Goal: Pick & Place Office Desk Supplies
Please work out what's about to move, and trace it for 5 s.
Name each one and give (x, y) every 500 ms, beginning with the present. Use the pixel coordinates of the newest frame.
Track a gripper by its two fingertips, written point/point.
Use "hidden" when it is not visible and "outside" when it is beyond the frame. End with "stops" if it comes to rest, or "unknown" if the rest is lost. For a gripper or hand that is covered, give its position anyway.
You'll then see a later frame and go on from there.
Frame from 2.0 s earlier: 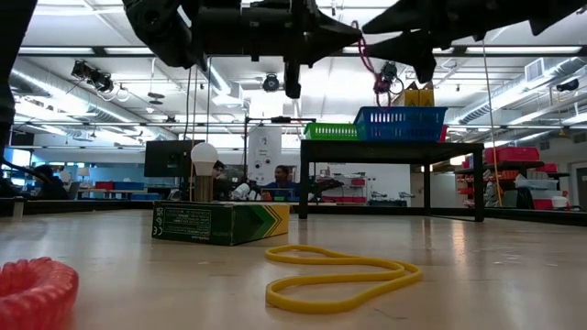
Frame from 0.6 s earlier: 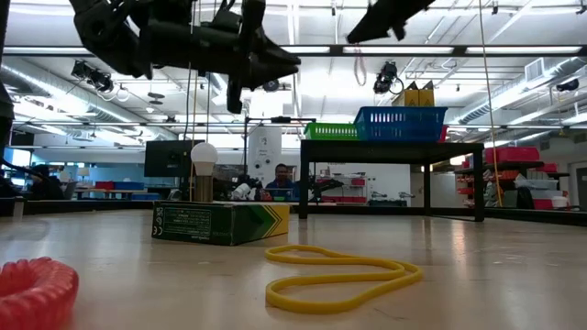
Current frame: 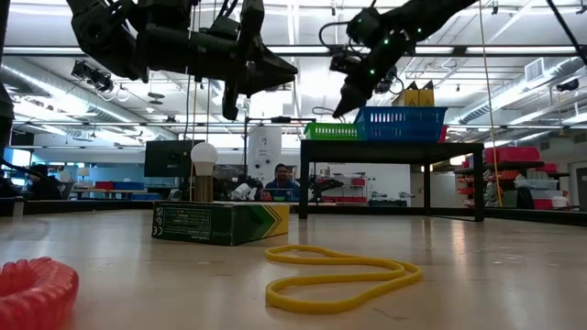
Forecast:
pink rubber band: (328, 114) (329, 126) hidden hidden hidden hidden hidden hidden hidden hidden hidden
robot's left gripper: (295, 76)/(297, 71) (295, 80)/(297, 75) (295, 83)/(297, 78) (295, 84)/(297, 79) (294, 96)/(297, 90) (292, 107)/(295, 102) (293, 107)/(296, 103) (298, 91)/(298, 91) (319, 129)/(322, 118) (340, 189)/(349, 178) (349, 236)/(356, 236)
robot's right gripper: (334, 114)/(334, 114) (332, 126)/(336, 125) (333, 127)/(344, 128) (331, 123)/(350, 135) (341, 80)/(354, 93) (403, 44)/(403, 45) (436, 60)/(436, 61) (440, 102)/(440, 103) (442, 111)/(442, 112) (439, 102)/(438, 103) (440, 102)/(439, 103)

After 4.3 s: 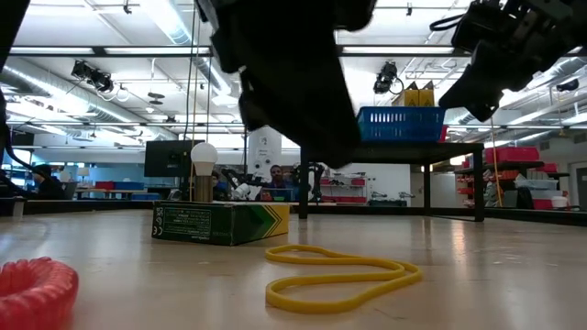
yellow rubber band: (342, 279) (342, 279) (342, 279) (342, 279) (346, 269) (369, 133) (316, 166) (264, 200) (264, 200) (264, 200) (267, 194)
robot's left gripper: (341, 164)/(350, 150) (349, 199)/(356, 193) (352, 240)/(356, 241) (360, 265)/(363, 270) (364, 263)/(364, 263) (344, 97)/(344, 96) (288, 101)/(288, 101) (245, 143)/(244, 141) (219, 187)/(213, 185) (231, 209)/(224, 210) (243, 215)/(240, 216)
robot's right gripper: (441, 105)/(440, 106) (439, 102)/(439, 103) (440, 102)/(440, 103) (441, 103)/(440, 104) (437, 97)/(436, 98) (421, 74)/(420, 75) (406, 77)/(405, 80) (382, 104)/(383, 110) (370, 110)/(372, 119) (367, 107)/(369, 116) (365, 108)/(367, 117)

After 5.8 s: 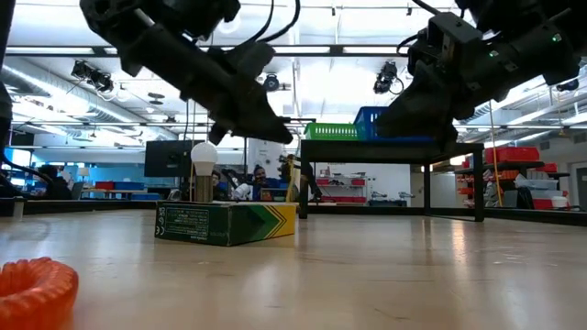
yellow rubber band: (290, 180) (316, 186) (378, 154) (372, 134) (391, 140) (383, 118) (367, 86) (350, 54) (340, 85) (340, 113) (341, 120)
robot's left gripper: (290, 141)/(290, 141) (310, 137)/(311, 137) (367, 106)/(367, 105) (373, 89)/(373, 88) (363, 84)/(370, 75) (314, 83)/(318, 74) (288, 110)/(291, 102) (288, 112)/(291, 105) (291, 109)/(294, 101) (290, 105)/(293, 97) (290, 104)/(293, 96)
robot's right gripper: (376, 124)/(377, 133) (381, 136)/(387, 157) (366, 113)/(371, 132) (364, 111)/(365, 116) (365, 110)/(366, 111) (376, 91)/(376, 91) (368, 34)/(368, 35) (347, 6)/(347, 6) (333, 70)/(334, 70) (334, 107)/(335, 107) (333, 113)/(342, 112)

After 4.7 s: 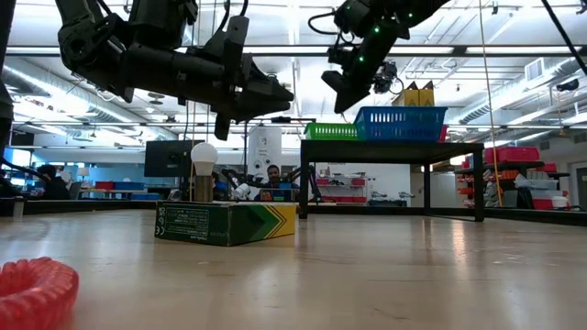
robot's left gripper: (290, 105)/(293, 97) (290, 105)/(293, 97) (289, 105)/(292, 98) (289, 105)/(292, 98) (289, 106)/(292, 98) (289, 106)/(292, 98) (289, 107)/(292, 99) (289, 107)/(292, 99) (289, 107)/(292, 99) (289, 106)/(292, 99) (305, 99)/(305, 98)
robot's right gripper: (337, 113)/(340, 112) (330, 112)/(343, 112) (333, 119)/(335, 120) (335, 133)/(339, 134) (332, 130)/(349, 134) (328, 122)/(343, 117) (332, 104)/(354, 110) (331, 103)/(358, 120) (318, 82)/(340, 106) (338, 39)/(346, 52) (399, 23)/(399, 23)

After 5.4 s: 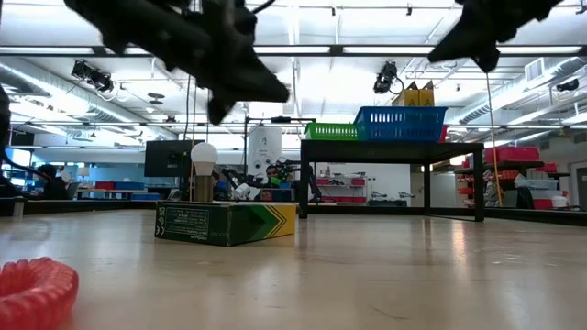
purple rubber band: hidden hidden hidden hidden hidden (168, 140) (345, 102) (401, 95) hidden hidden (388, 62)
robot's left gripper: (293, 98)/(293, 97) (98, 122)/(98, 120) outside outside outside (214, 109)/(214, 108) (343, 88)/(343, 87) (405, 66)/(406, 65) (398, 62)/(398, 53) (356, 92)/(359, 80) (343, 118)/(343, 117)
robot's right gripper: (428, 56)/(428, 56) (426, 82)/(426, 82) (423, 88)/(424, 88) (420, 83)/(420, 84) (419, 82)/(420, 83) (419, 82)/(419, 83) (418, 84)/(418, 88) (414, 79)/(403, 94) (401, 86)/(401, 87) (416, 29)/(416, 29) (407, 21)/(407, 21)

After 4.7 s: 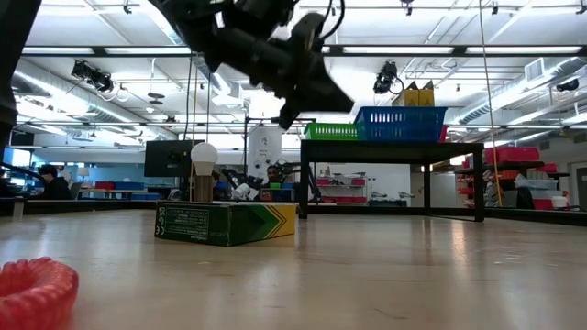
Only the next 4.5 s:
green and yellow crayon box: (225, 224) (225, 224) (225, 224) (225, 224) (225, 224) (225, 224) (225, 224) (225, 224) (251, 223) (278, 223)
robot's left gripper: (352, 105)/(354, 100) (341, 119)/(342, 117) (339, 116)/(340, 114) (335, 118)/(337, 116) (337, 117)/(338, 115) (290, 158)/(291, 157) (196, 147)/(223, 131) (189, 189)/(248, 166) (182, 215)/(236, 202) (234, 215)/(244, 213)
robot's right gripper: outside (399, 68)/(399, 68) (399, 124)/(402, 126) (415, 95)/(425, 100) (492, 24)/(493, 25) (456, 35)/(456, 36) (446, 42)/(446, 43) (446, 42)/(446, 42) (445, 40)/(444, 41) (443, 38)/(442, 39)

